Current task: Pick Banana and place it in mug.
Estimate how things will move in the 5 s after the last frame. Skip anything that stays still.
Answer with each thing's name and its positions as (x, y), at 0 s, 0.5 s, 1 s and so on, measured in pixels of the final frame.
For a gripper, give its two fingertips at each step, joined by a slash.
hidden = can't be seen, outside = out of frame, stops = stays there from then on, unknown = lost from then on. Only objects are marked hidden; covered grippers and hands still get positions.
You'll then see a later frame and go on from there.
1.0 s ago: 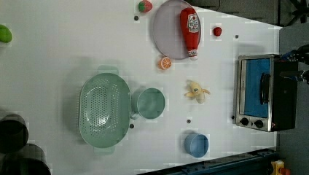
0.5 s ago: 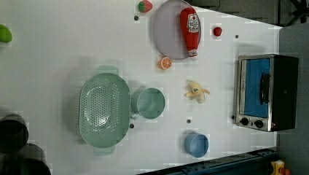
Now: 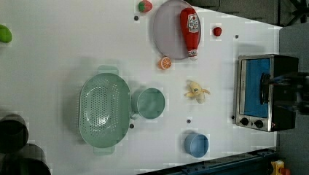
yellow peeled toy banana: (197, 91) (197, 91) (197, 91) (197, 91) (196, 88) (199, 95) (225, 91) (252, 93) (236, 102) (181, 118) (160, 111)
black robot gripper: (267, 82)/(274, 103) (214, 96)/(227, 110) (205, 87)/(216, 100) (193, 89)/(206, 101) (195, 86)/(203, 94) (199, 91)/(205, 98) (224, 87)/(232, 94) (253, 87)/(261, 97) (237, 95)/(245, 106) (181, 113)/(189, 121) (161, 107)/(169, 116)

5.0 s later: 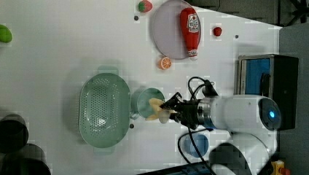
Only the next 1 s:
yellow peeled toy banana: (159, 111) (155, 107) (152, 104)
black robot gripper: (160, 106)/(168, 115) (165, 101)/(175, 115) (169, 96)/(182, 115)

